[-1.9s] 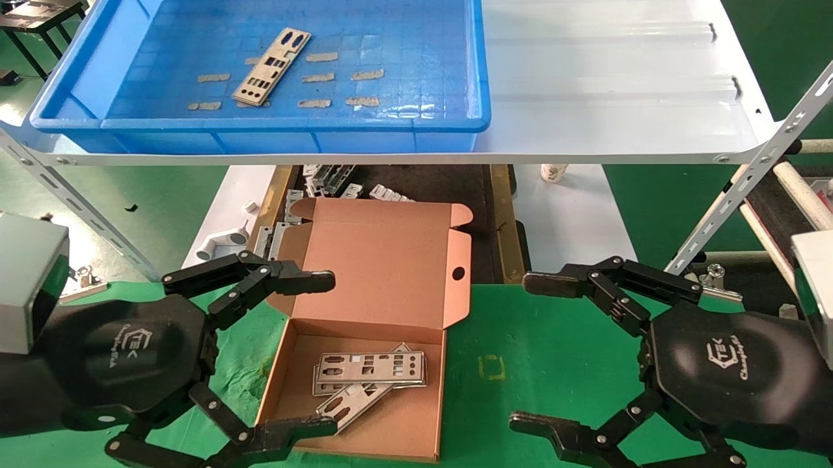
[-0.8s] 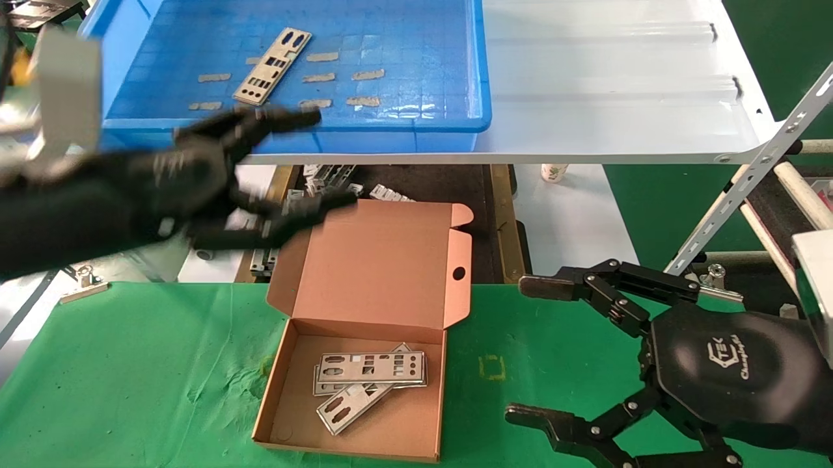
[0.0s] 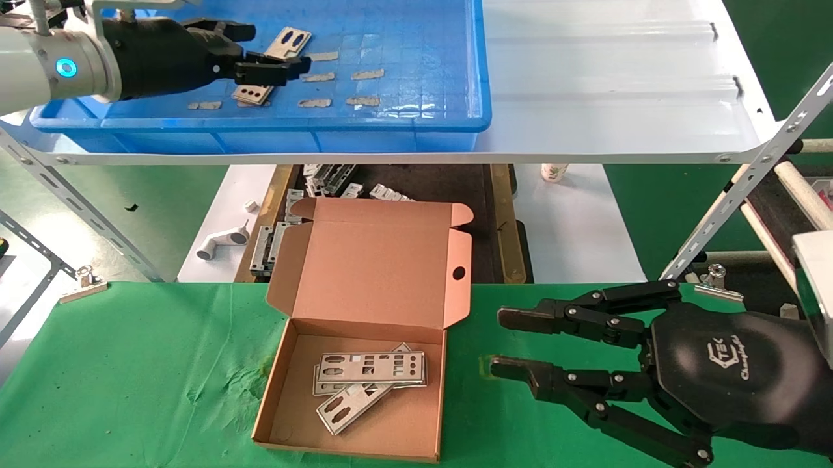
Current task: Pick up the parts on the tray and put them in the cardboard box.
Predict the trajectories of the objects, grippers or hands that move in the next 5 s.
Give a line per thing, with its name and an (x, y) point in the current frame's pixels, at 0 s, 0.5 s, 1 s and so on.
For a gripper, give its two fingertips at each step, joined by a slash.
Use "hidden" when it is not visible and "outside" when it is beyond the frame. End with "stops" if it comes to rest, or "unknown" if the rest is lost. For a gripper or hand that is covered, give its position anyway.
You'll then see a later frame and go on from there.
metal I/O shield plate: (272, 66) (272, 66) (272, 66) (272, 67) (274, 37) (324, 64) (358, 259) (365, 371) (371, 381) (368, 374) (368, 374)
robot's left gripper: (302, 56)/(259, 27) (295, 59)/(250, 38) (299, 67)/(261, 51) (292, 64)/(269, 54) (291, 32)/(274, 24) (335, 20)/(322, 1) (369, 218)/(368, 190) (378, 376)/(383, 351) (383, 384)/(387, 362) (381, 377)/(385, 352) (384, 371)/(388, 327)
robot's right gripper: (522, 400)/(527, 337) (519, 375)/(520, 358) stops

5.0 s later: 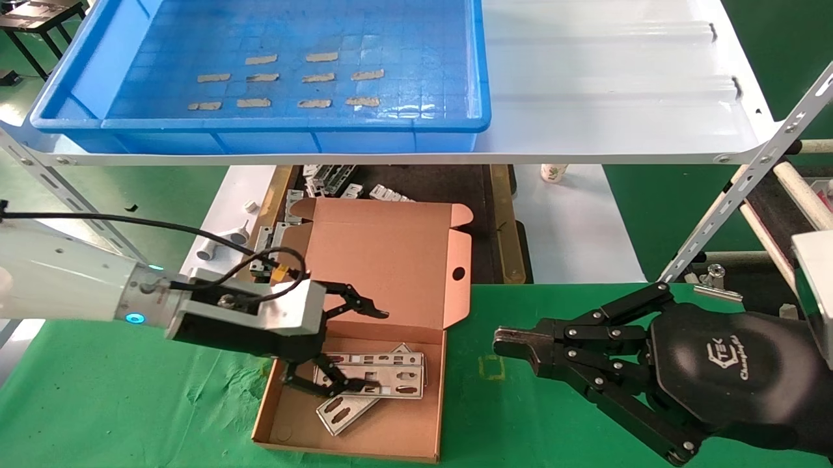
robot's left gripper: (384, 371)/(388, 327) (392, 367)/(391, 304) (386, 356)/(380, 284) (364, 358)/(357, 274) (334, 399)/(334, 289) (327, 415)/(330, 296) (330, 409)/(331, 293) stops
robot's right gripper: (519, 370)/(520, 362) (519, 374)/(520, 358) (522, 398)/(526, 338) (534, 434)/(540, 315) (544, 453)/(549, 306) stops

